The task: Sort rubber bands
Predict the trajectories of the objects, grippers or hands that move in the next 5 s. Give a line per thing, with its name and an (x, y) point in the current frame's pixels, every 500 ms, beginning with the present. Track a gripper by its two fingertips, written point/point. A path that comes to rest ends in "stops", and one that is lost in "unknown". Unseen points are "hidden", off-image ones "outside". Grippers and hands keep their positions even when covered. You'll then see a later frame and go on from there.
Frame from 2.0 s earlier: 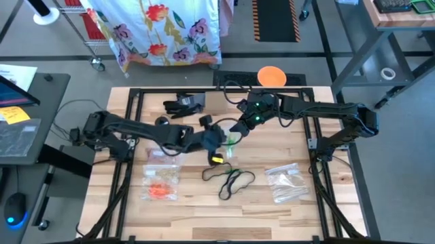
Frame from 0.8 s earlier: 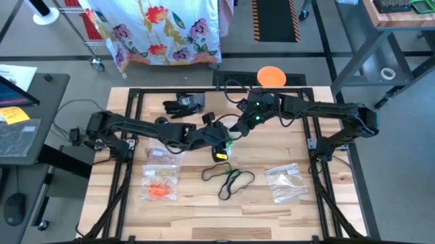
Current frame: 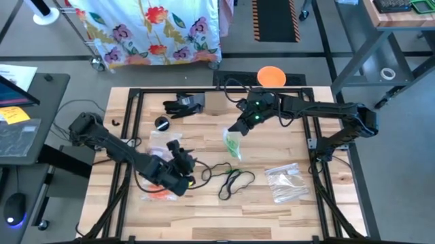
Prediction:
zip bag with green rubber bands: (232, 144) (241, 115) (238, 119) (235, 123) (249, 141) (252, 147) stops
robot's left gripper: (194, 150)/(197, 157) (216, 158)/(218, 166) (227, 154)/(230, 162) (233, 142)/(237, 149) (232, 141)/(236, 148) (222, 133)/(227, 139) (231, 140)/(234, 147) (226, 133)/(230, 139) (211, 132)/(214, 137) stops
robot's right gripper: (229, 130)/(229, 130) (246, 106)/(246, 106) (259, 99)/(259, 99) (249, 109)/(249, 108) (248, 110)/(248, 106) (251, 128)/(253, 124) (249, 136)/(253, 131) (251, 136)/(251, 135) (250, 133)/(251, 132) (242, 146)/(242, 136) (244, 143)/(242, 134)

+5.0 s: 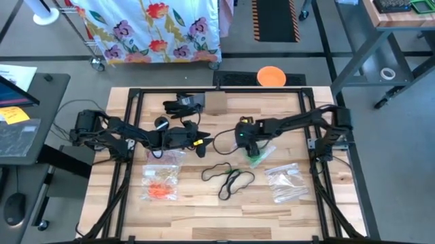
zip bag with green rubber bands: (254, 148) (257, 142) (251, 143) (245, 144) (244, 146) (242, 148) (240, 150) (239, 150) (239, 150) (237, 155) (237, 160)
robot's left gripper: (211, 135)/(214, 139) (210, 136)/(214, 140) (219, 144)/(219, 149) (230, 142)/(232, 150) (230, 144)/(232, 152) (227, 143)/(229, 151) (227, 151)/(228, 159) (228, 148)/(229, 156) (233, 148)/(235, 156) (233, 149)/(233, 150) (232, 150)/(232, 150)
robot's right gripper: (244, 143)/(242, 134) (247, 139)/(247, 138) (252, 137)/(252, 137) (247, 137)/(247, 137) (239, 148)/(239, 148) (239, 150)/(239, 150) (239, 146)/(239, 146) (238, 145)/(238, 145) (238, 146)/(238, 146) (238, 147)/(238, 146) (237, 160)/(238, 149)

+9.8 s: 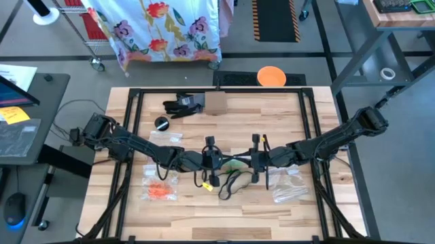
zip bag with green rubber bands: (237, 162) (235, 162) (235, 161) (235, 161) (235, 161) (235, 161) (236, 161) (236, 161) (235, 162) (232, 163) (227, 162)

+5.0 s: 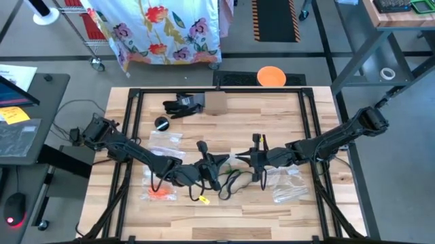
zip bag with green rubber bands: (227, 162) (225, 161) (225, 161) (225, 160) (224, 160) (224, 160) (211, 160) (194, 167) (183, 179) (172, 192) (166, 197)
robot's left gripper: (229, 156)/(229, 156) (221, 155)/(221, 155) (221, 154)/(222, 158) (229, 157)/(231, 168) (227, 149)/(230, 159) (228, 153)/(228, 153) (224, 154)/(224, 154) (176, 166)/(176, 166) (167, 205)/(167, 205) (166, 191)/(166, 191) (166, 187)/(166, 187)
robot's right gripper: (236, 156)/(236, 155) (237, 156)/(237, 155) (236, 156)/(236, 155) (236, 156)/(236, 155) (237, 155)/(237, 155) (237, 156)/(237, 154) (239, 151)/(243, 140) (246, 154)/(250, 143) (242, 148)/(245, 137) stops

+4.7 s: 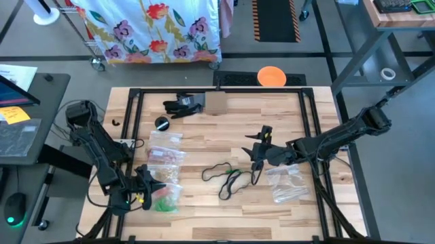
empty clear zip bag: (287, 183) (287, 183) (287, 183) (287, 183) (287, 183) (287, 183) (287, 183) (280, 184) (264, 185) (248, 186) (237, 188)
robot's left gripper: (166, 186)/(166, 186) (166, 187)/(166, 187) (168, 180)/(170, 184) (162, 177)/(164, 181) (174, 164)/(176, 169) (208, 163)/(208, 170) (215, 151)/(215, 157) (216, 154)/(216, 160) (216, 154)/(216, 160) (216, 163)/(215, 169) (226, 180)/(222, 186)
robot's right gripper: (242, 147)/(245, 136) (242, 147)/(245, 136) (242, 147)/(245, 136) (242, 147)/(245, 136) (244, 148)/(247, 137) (270, 160)/(274, 150) (280, 164)/(283, 155) (284, 173)/(284, 163) (282, 171)/(282, 166) (259, 173)/(259, 173) (242, 187)/(242, 187)

